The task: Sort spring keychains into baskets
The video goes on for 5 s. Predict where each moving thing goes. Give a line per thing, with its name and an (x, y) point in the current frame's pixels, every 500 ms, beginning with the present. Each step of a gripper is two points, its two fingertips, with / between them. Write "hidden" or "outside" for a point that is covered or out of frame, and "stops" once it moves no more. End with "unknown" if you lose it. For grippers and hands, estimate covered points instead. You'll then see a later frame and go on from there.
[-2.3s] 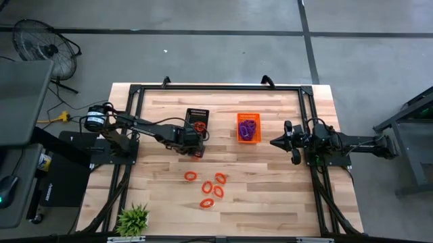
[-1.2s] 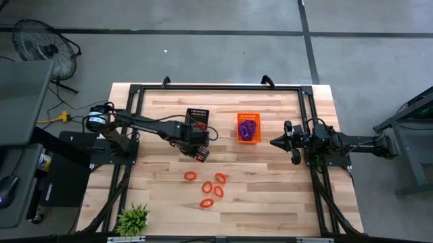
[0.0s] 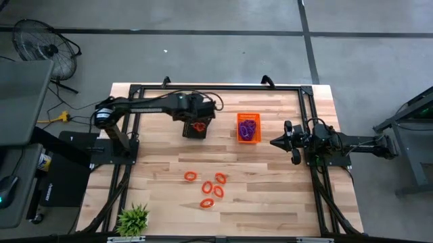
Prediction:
robot's left gripper: (192, 111)/(192, 112) (197, 111)/(197, 111) (195, 116)/(195, 116) (194, 118)/(194, 119) (190, 120)/(193, 123) (191, 146)/(195, 150) (193, 168)/(197, 171) (182, 171)/(185, 175) (185, 172)/(189, 175) (187, 168)/(191, 171) (190, 169)/(192, 174)

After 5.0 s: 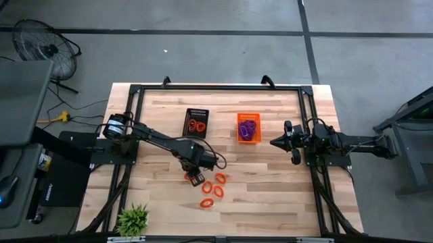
red spring keychain: (191, 176) (191, 176) (191, 176) (191, 176) (191, 176) (198, 173) (208, 159) (205, 145) (202, 131) (198, 117) (197, 121)
robot's left gripper: (190, 169)/(192, 174) (188, 171)/(189, 175) (188, 168)/(189, 173) (191, 168)/(190, 172) (191, 170)/(190, 171) (198, 170)/(198, 170) (204, 155)/(204, 156) (201, 125)/(202, 126) (196, 109)/(196, 110) (196, 112)/(196, 112) (193, 118)/(194, 119)

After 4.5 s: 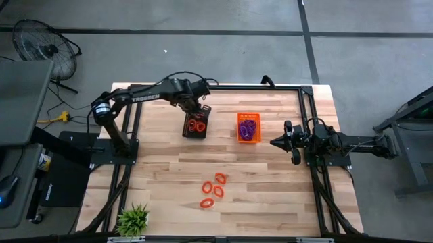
robot's left gripper: (196, 112)/(196, 112) (193, 118)/(194, 119) (193, 120)/(197, 122) (198, 134)/(202, 136) (218, 158)/(222, 159) (222, 170)/(225, 171) (226, 174)/(225, 176) (225, 174)/(222, 177) (226, 172)/(221, 177) (225, 172)/(220, 177) (221, 174)/(216, 179)

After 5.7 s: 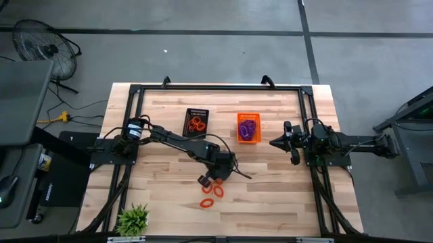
red spring keychain: (218, 179) (222, 176) (223, 166) (215, 146) (202, 129) (198, 124) (199, 124) (198, 123) stops
robot's left gripper: (217, 176)/(216, 178) (220, 175)/(220, 176) (222, 162)/(222, 163) (214, 143)/(215, 144) (194, 119)/(195, 120) (196, 116)/(197, 116) (195, 115)/(196, 115) (194, 114)/(197, 116) (196, 124)/(199, 127) (196, 155)/(200, 158) (200, 182)/(204, 184)

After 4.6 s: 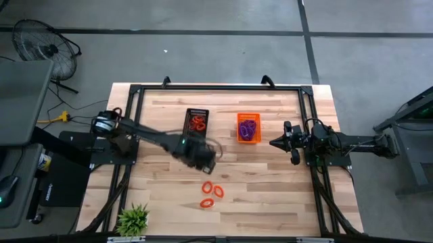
red spring keychain: (207, 187) (207, 187) hidden hidden hidden hidden hidden hidden (196, 128) (194, 129) (193, 132)
robot's left gripper: (196, 163)/(201, 165) (202, 184)/(207, 186) (201, 186)/(205, 188) (199, 185)/(203, 187) (200, 185)/(201, 185) (201, 178)/(202, 178) (196, 157)/(197, 157) (195, 130)/(196, 131) (194, 120)/(194, 120) (192, 123)/(193, 124) (191, 124)/(194, 126)

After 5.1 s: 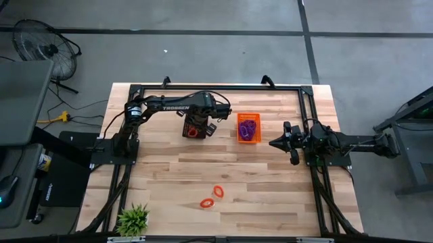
robot's left gripper: (191, 123)/(194, 126) (195, 137)/(198, 140) (209, 172)/(213, 174) (210, 182)/(213, 185) (217, 184)/(220, 189) (216, 180)/(219, 187) (213, 182)/(217, 188) (210, 182)/(213, 189) (210, 181)/(212, 186) (213, 183)/(214, 184) (216, 173)/(217, 173)

